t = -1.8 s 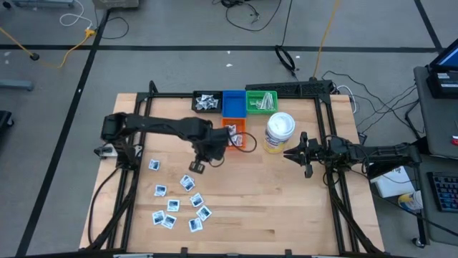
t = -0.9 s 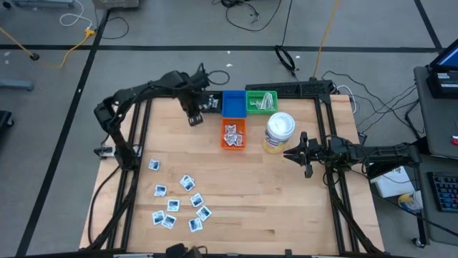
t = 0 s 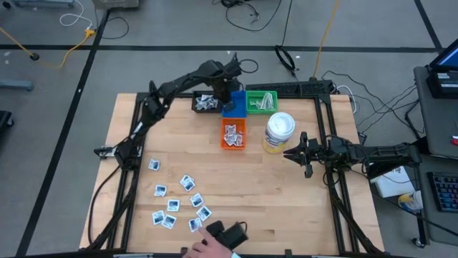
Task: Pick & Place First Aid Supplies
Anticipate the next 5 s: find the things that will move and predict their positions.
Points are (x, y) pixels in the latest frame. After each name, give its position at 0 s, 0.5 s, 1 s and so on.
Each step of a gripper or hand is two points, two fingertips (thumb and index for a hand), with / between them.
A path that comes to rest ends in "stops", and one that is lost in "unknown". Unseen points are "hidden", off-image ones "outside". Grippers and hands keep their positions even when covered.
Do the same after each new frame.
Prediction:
human hand: (213, 239)/(199, 228) (216, 240)/(204, 229) (214, 241)/(199, 231) (205, 242)/(188, 234) (197, 243)/(177, 237) outside outside outside outside outside outside
robot's left gripper: (227, 104)/(227, 104) (230, 107)/(231, 108) (230, 100)/(235, 108) (215, 102)/(222, 107) (204, 105)/(212, 110) (183, 123)/(192, 128) (160, 144)/(170, 148) (153, 153)/(163, 157) (151, 156)/(162, 160) (150, 157)/(160, 162) (152, 164)/(156, 166)

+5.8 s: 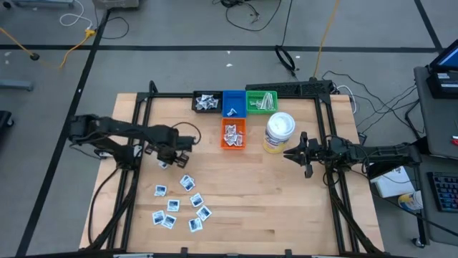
blue and white wipe packet: (163, 164) (177, 148) (191, 131) (207, 115) (222, 111) (233, 109) stops
human hand: outside outside outside (186, 251)/(167, 243) (204, 241)/(187, 232) (216, 234)/(201, 224) (206, 236)/(187, 228) outside outside outside outside
robot's left gripper: (168, 162)/(168, 162) (172, 155)/(173, 155) (188, 138)/(188, 138) (210, 113)/(210, 113) (233, 103)/(233, 103) (235, 104)/(238, 105) (225, 100)/(233, 101) (206, 105)/(214, 107) (219, 125)/(225, 131) (224, 163)/(229, 171) (217, 189)/(222, 198)

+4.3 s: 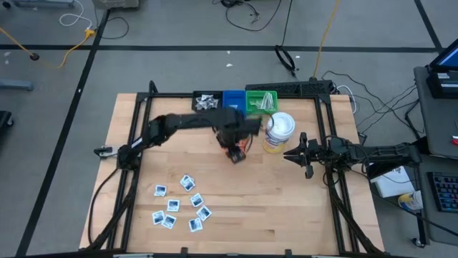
robot's left gripper: (225, 148)/(229, 156) (221, 181)/(225, 190) (206, 193)/(212, 201) (195, 201)/(202, 208) (199, 210)/(206, 216) (201, 209)/(207, 216) (204, 214)/(204, 214) (204, 203)/(204, 204) (200, 182)/(200, 182) (205, 147)/(205, 147) (201, 124)/(201, 124)

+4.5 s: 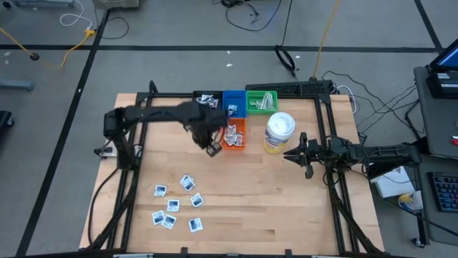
human hand: outside outside outside (221, 241)/(209, 231) (216, 242)/(198, 235) (200, 245)/(180, 240) outside outside outside outside outside
robot's left gripper: (205, 147)/(205, 147) (201, 124)/(201, 124) (219, 110)/(219, 110) (232, 106)/(233, 107) (232, 104)/(239, 109) (217, 104)/(227, 108) (213, 112)/(223, 117) (199, 142)/(209, 147) (171, 169)/(182, 174) (158, 183)/(169, 188) (156, 189)/(165, 193)

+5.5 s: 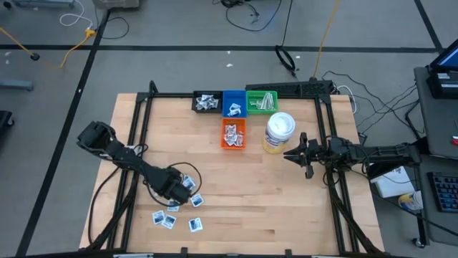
blue and white wipe packet: hidden hidden hidden hidden (170, 138) (185, 119) (216, 104) (230, 103) (236, 107) stops
human hand: outside outside outside outside outside (170, 257)/(157, 248) (202, 243)/(190, 229) (212, 241)/(201, 228) (214, 242)/(202, 230) (204, 242)/(187, 234) (200, 244)/(186, 229)
robot's left gripper: (164, 194)/(165, 195) (164, 193)/(164, 193) (160, 180)/(160, 180) (173, 169)/(173, 169) (177, 140)/(177, 140) (190, 120)/(190, 120) (222, 101)/(222, 101) (236, 103)/(236, 103) (234, 103)/(238, 105) (226, 106)/(233, 109) (210, 111)/(219, 114)

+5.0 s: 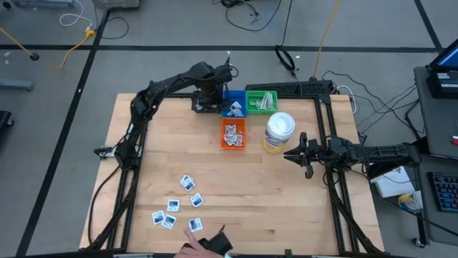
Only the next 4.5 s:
robot's left gripper: (210, 111)/(219, 114) (187, 130)/(197, 131) (172, 147)/(182, 148) (173, 171)/(181, 176) (173, 199)/(180, 207) (170, 203)/(177, 211) (170, 203)/(176, 210) (175, 206)/(176, 206) (174, 195)/(175, 196) (183, 168)/(184, 169)

